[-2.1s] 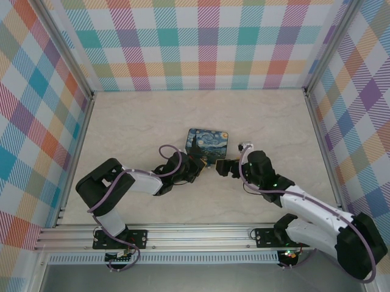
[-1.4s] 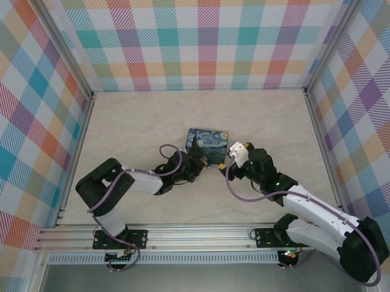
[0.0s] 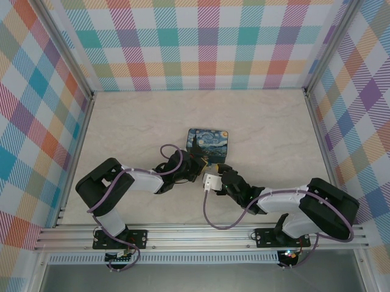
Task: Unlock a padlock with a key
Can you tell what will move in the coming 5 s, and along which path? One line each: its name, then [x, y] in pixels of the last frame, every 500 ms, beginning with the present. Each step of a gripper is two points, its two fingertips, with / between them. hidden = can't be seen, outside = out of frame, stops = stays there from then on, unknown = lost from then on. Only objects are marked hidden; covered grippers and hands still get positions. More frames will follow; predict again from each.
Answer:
robot's right gripper: [214, 175]/[217, 165] [212, 169]/[215, 162] [211, 166]/[212, 163] [211, 163]/[211, 163] [211, 160]/[211, 160] [211, 160]/[211, 160] [212, 165]/[212, 164] [212, 167]/[214, 166] [216, 170]/[227, 165] [227, 169]/[239, 167] [230, 162]/[246, 163]

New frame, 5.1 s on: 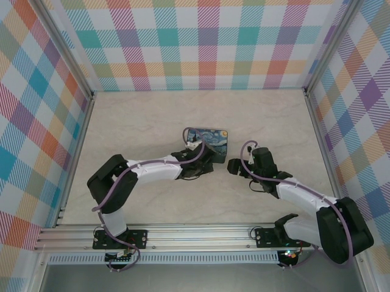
robot's left gripper: [206, 163]/[207, 163] [207, 164]/[213, 164] [196, 158]/[206, 156] [169, 143]/[181, 135] [177, 141]/[188, 133] [184, 137]/[194, 129] [186, 137]/[196, 129] [183, 135]/[194, 128] [183, 134]/[194, 126] [186, 134]/[197, 127] [204, 137]/[215, 133]
robot's right gripper: [230, 162]/[246, 164] [229, 162]/[245, 164] [223, 165]/[238, 166] [213, 162]/[222, 164] [210, 165]/[217, 168] [208, 162]/[213, 164] [206, 161]/[209, 162] [207, 163]/[211, 164] [208, 165]/[211, 166] [211, 165]/[212, 165] [212, 166]/[213, 166]

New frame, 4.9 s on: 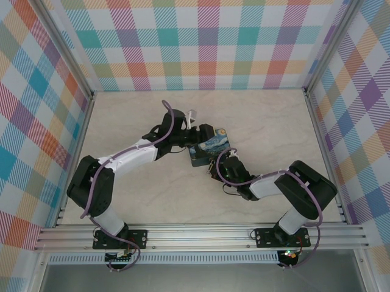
Starry Night tin box: [209, 147] [210, 146] [209, 145] [209, 143] [208, 141] [203, 143] [199, 144] stops
small blue padlock: [211, 167] [213, 165] [216, 161] [219, 157] [223, 153] [234, 148] [231, 165] [222, 174] [214, 182] [211, 184] [211, 184]
small silver key: [208, 173] [209, 171] [212, 167] [216, 163] [220, 159] [231, 154] [229, 172] [221, 182] [214, 189] [211, 191] [211, 192]
robot's left gripper: [203, 136]/[214, 131] [201, 145]/[213, 141] [201, 144]/[212, 141] [202, 143]/[213, 139] [202, 143]/[213, 139] [193, 142]/[205, 137] [186, 139]/[199, 134] [150, 129]/[169, 123] [132, 150]/[151, 141] stops
robot's right gripper: [212, 166]/[213, 166] [214, 164]/[214, 164] [216, 160]/[217, 160] [217, 154]/[218, 154] [223, 149]/[224, 149] [236, 145]/[236, 145] [233, 164]/[234, 164] [225, 173]/[226, 173] [216, 181]/[217, 181] [211, 183]/[213, 183] [211, 183]/[213, 184]

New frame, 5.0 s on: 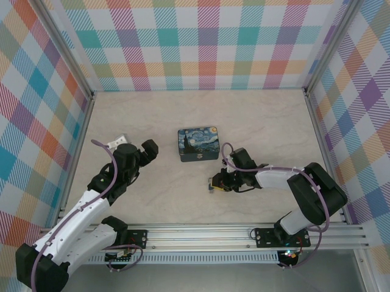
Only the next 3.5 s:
robot's left gripper: [131, 153]/[149, 142] [131, 153]/[149, 142] [130, 153]/[148, 142] [129, 154]/[149, 144] [121, 145]/[144, 141] [117, 146]/[139, 144] [123, 145]/[144, 144] [121, 142]/[142, 141]
robot's right gripper: [211, 183]/[213, 184] [211, 183]/[215, 185] [222, 162]/[238, 166] [253, 145]/[275, 147] [260, 144]/[281, 145] [261, 139]/[281, 140] stops

